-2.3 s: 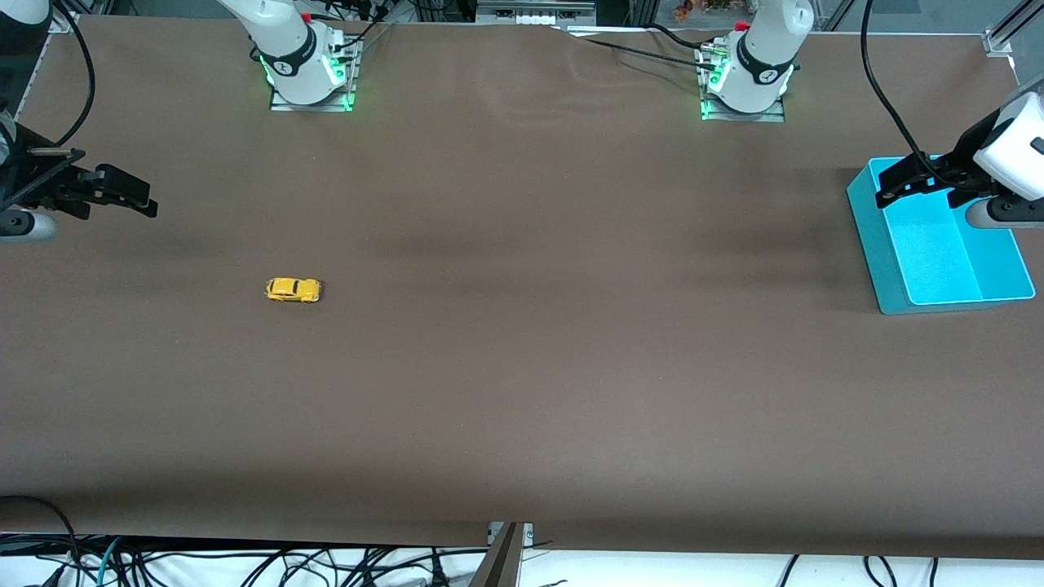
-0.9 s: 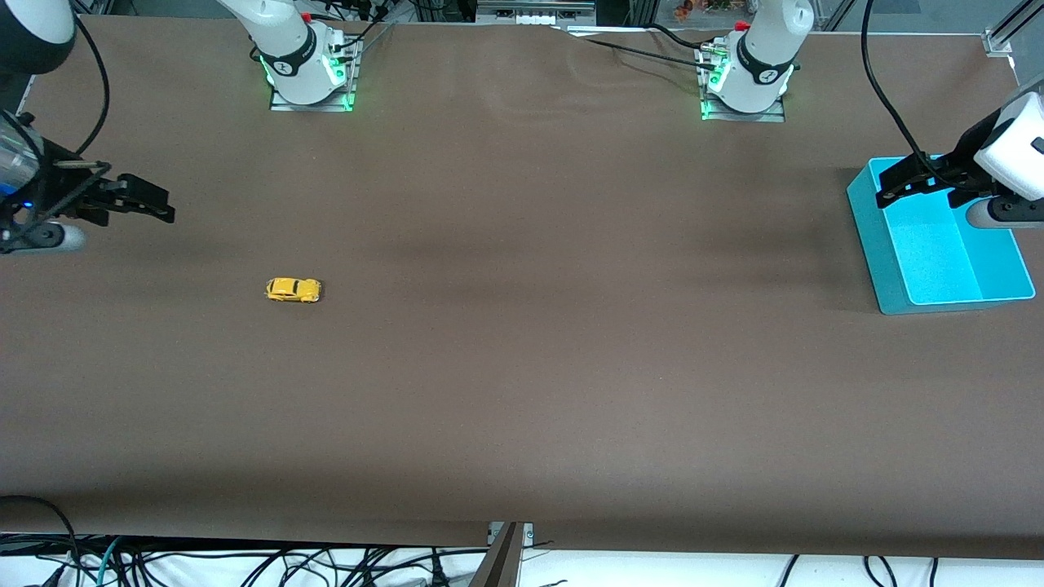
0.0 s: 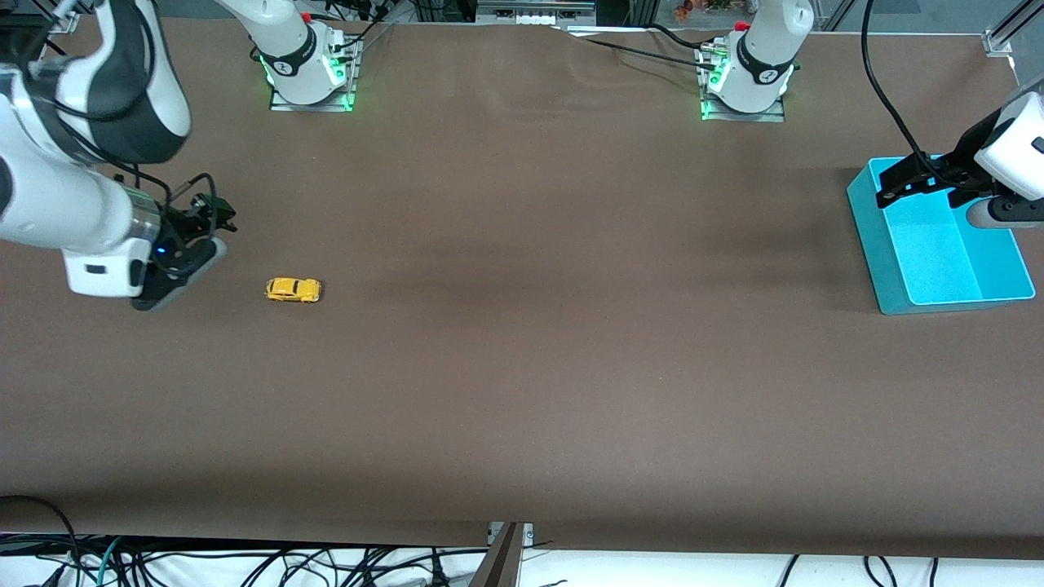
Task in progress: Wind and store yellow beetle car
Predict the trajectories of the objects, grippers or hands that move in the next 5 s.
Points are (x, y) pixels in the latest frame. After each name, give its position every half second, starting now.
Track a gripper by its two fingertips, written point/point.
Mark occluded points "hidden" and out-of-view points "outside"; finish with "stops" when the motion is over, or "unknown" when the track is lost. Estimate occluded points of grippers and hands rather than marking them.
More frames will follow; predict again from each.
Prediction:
yellow toy beetle car: (294, 290) (294, 290) (294, 290) (294, 290) (294, 290) (294, 290) (294, 292) (292, 292) (272, 293) (236, 293) (221, 293)
robot's right gripper: (185, 264)/(229, 228) (232, 299)/(255, 253) (263, 313)/(276, 270) (281, 315)/(289, 275) (288, 313)/(293, 274) (282, 312)/(286, 273) (285, 305)/(288, 278) (286, 301)/(288, 283) (268, 302)/(270, 284) (221, 302)/(224, 284) (211, 303)/(215, 284)

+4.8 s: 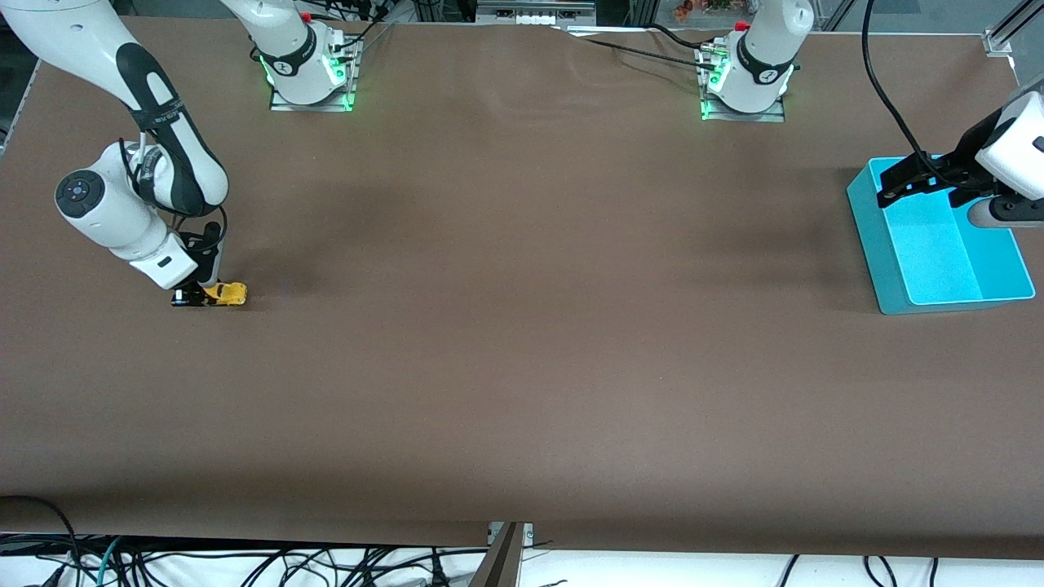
yellow toy beetle car: (220, 293) (232, 293) (344, 292) (575, 289) (736, 286) (843, 284) stops
robot's left gripper: (885, 199)/(949, 198) (885, 199)/(949, 198) (885, 199)/(949, 198) (884, 199)/(948, 198) (882, 201)/(945, 200) (866, 209)/(926, 208) (857, 227)/(915, 228) (848, 253)/(901, 257) (833, 269)/(883, 271) (822, 267)/(867, 278) (825, 258)/(859, 289)
robot's right gripper: (211, 302)/(214, 284) (213, 309)/(217, 283) (188, 328)/(193, 286) (172, 335)/(183, 291) (135, 338)/(162, 290) (135, 323)/(177, 281) (137, 285)/(190, 258) (134, 258)/(189, 236) (100, 247)/(161, 231) (54, 229)/(121, 215) (46, 221)/(115, 211)

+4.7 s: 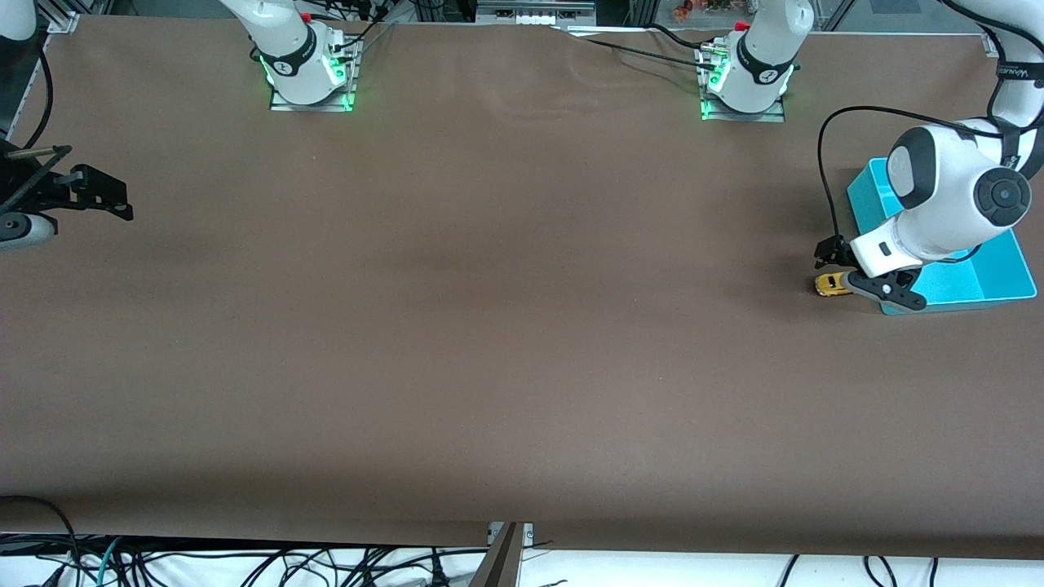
yellow toy beetle car: (843, 284) (843, 284) (843, 284) (843, 283) (845, 275) (873, 258) (900, 234) (917, 206) (906, 193) stops
robot's left gripper: (820, 262)/(863, 280) (828, 258)/(857, 293) (830, 259)/(847, 297) (831, 262)/(842, 288) (842, 270)/(851, 289) (857, 246)/(866, 267) (917, 220)/(924, 241) (918, 193)/(924, 213) (903, 178)/(907, 197) (899, 183)/(910, 219) (917, 189)/(932, 228)
robot's right gripper: (59, 227)/(127, 214) (44, 218)/(113, 211) (48, 219)/(117, 214) (38, 216)/(109, 211) stops

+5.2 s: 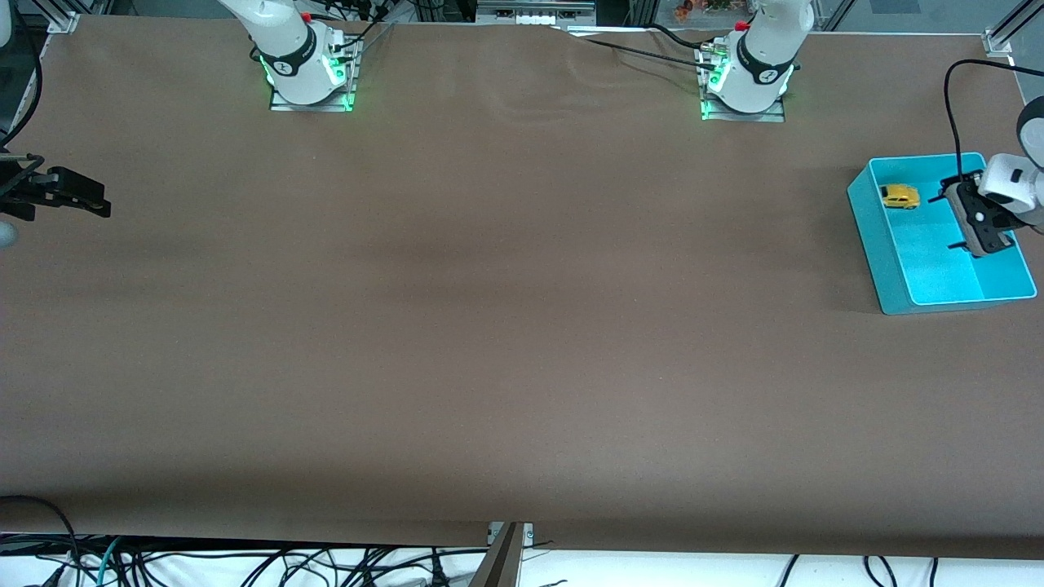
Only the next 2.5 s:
robot's left gripper: (932, 200)/(950, 241) (944, 220)/(980, 263) (924, 198)/(987, 230) (900, 187)/(974, 207) (890, 196)/(959, 197) (897, 200)/(963, 198)

